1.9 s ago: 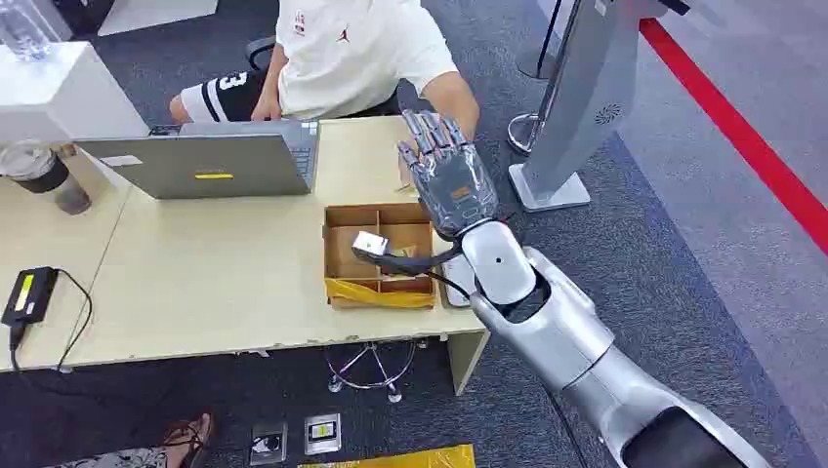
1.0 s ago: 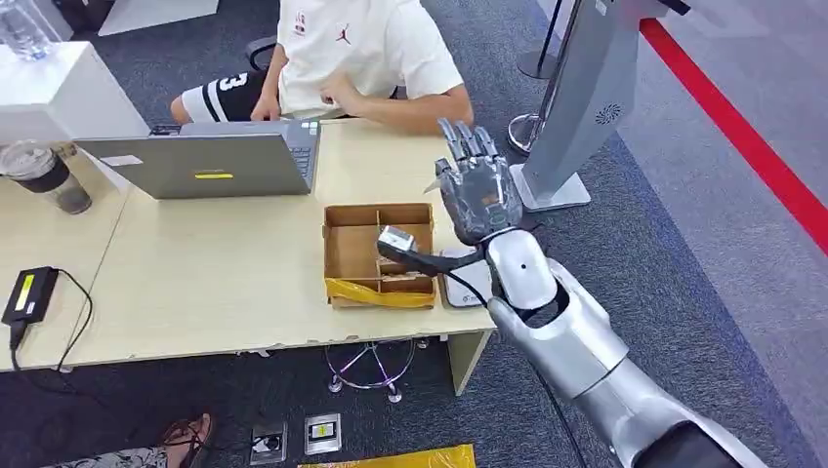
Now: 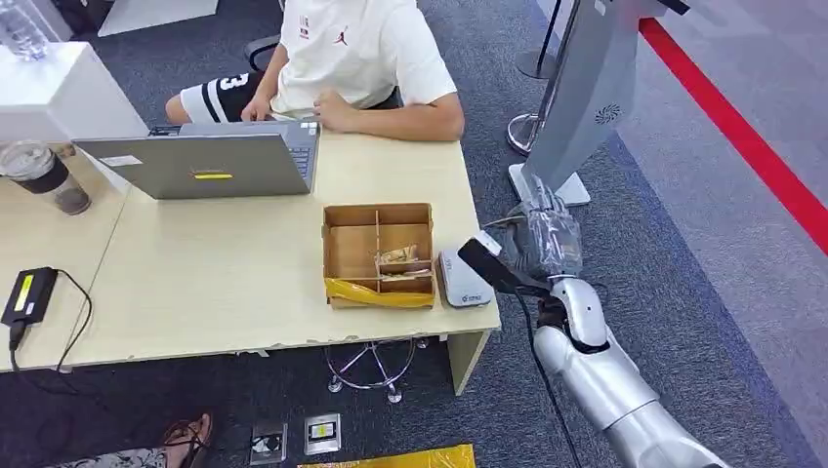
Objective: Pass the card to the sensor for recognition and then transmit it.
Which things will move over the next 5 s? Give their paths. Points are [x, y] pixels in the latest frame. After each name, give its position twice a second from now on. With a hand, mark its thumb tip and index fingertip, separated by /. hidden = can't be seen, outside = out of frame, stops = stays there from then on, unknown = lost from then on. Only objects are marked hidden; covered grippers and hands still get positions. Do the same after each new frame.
yellow patterned card: [502, 221] [449, 251] [415, 273] [419, 266] [448, 233] [474, 207] [474, 229] [475, 250] [476, 268] [481, 263] [504, 218]
robot hand: [516, 228]/[514, 213] [457, 257]/[459, 243] [430, 277]/[429, 264] [433, 275]/[434, 259] [457, 240]/[461, 226] [481, 216]/[481, 202] [483, 238]/[482, 223] [485, 259]/[483, 245] [486, 277]/[484, 263] [489, 272]/[490, 259] [511, 226]/[511, 212]
human hand on the right: [320, 101]/[314, 115] [320, 102]/[314, 116] [320, 102]/[314, 116] [319, 102]/[314, 114] [419, 182]/[437, 193] [410, 200]/[417, 216] [404, 200]/[414, 209] [398, 199]/[412, 202] [393, 199]/[409, 195] [391, 197]/[405, 190] [394, 183]/[409, 186]

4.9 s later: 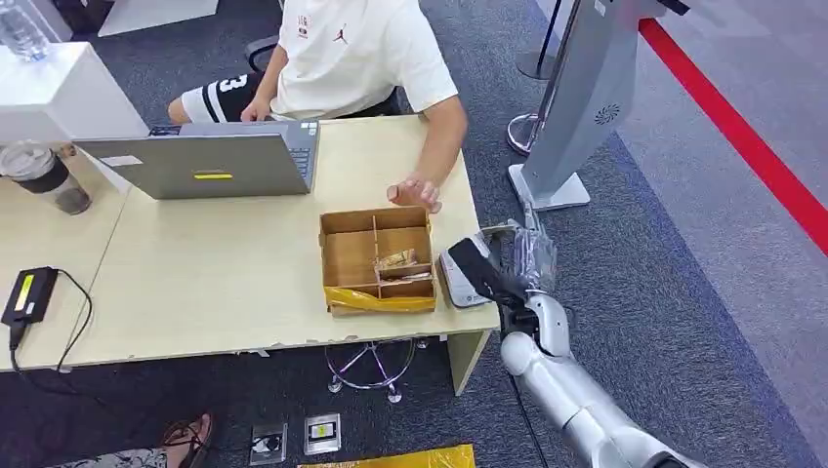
yellow patterned card: [499, 229] [524, 175] [452, 159] [379, 143] [395, 163] [392, 170] [377, 174] stops
robot hand: [506, 237]/[508, 224] [530, 182]/[520, 167] [463, 165]/[457, 148] [396, 149]/[395, 129] [407, 174]/[407, 134] [398, 198]/[402, 111] [361, 244]/[351, 142] [331, 311]/[291, 217] [352, 314]/[317, 235] [376, 316]/[347, 245] [395, 313]/[372, 244]
human hand on the right: [391, 195]/[406, 189] [408, 132]/[419, 176] [394, 132]/[390, 165] [380, 132]/[361, 155] [394, 145]/[380, 171] [387, 156]/[382, 176] [369, 178]/[370, 190] [370, 189]/[362, 202] stops

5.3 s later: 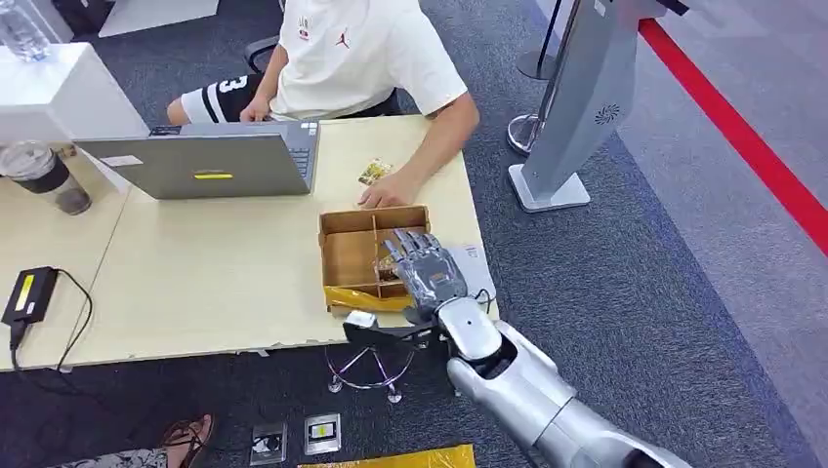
yellow patterned card: [405, 278] [405, 278] [405, 278] [405, 278] [404, 278] [399, 278] [394, 269] [387, 225] [362, 166] [317, 153] [304, 151]
robot hand: [406, 312]/[387, 243] [408, 306]/[392, 249] [410, 300]/[397, 255] [410, 294]/[400, 260] [406, 292]/[395, 264] [403, 285]/[396, 268] [398, 277]/[392, 259] [399, 238]/[396, 219] [387, 188]/[384, 168] [335, 171]/[328, 146] [309, 168]/[295, 135]
human hand on the right: [369, 191]/[360, 203] [369, 191]/[360, 203] [369, 191]/[360, 203] [369, 191]/[360, 203] [369, 191]/[360, 203] [369, 191]/[360, 204] [369, 191]/[360, 204] [375, 174]/[365, 186] [379, 143]/[364, 155] [342, 139]/[328, 154] [310, 140]/[295, 165]

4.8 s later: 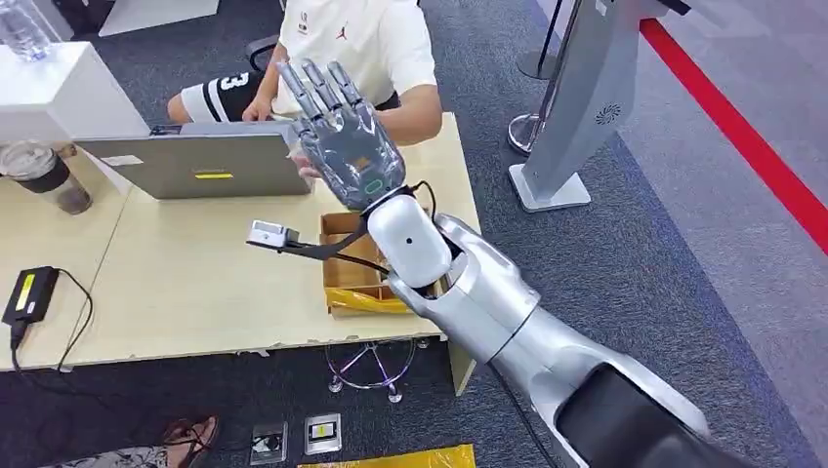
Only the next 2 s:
yellow patterned card: [304, 151] hidden hidden hidden [357, 199]
robot hand: [310, 160]/[299, 132] [308, 178]/[290, 140] [394, 180]/[380, 133] [480, 182]/[470, 127] [549, 184]/[542, 122]
human hand on the right: [300, 143]/[292, 160] [325, 134]/[300, 173] [339, 152]/[325, 189] [352, 170]/[349, 205] [364, 185]/[369, 217]

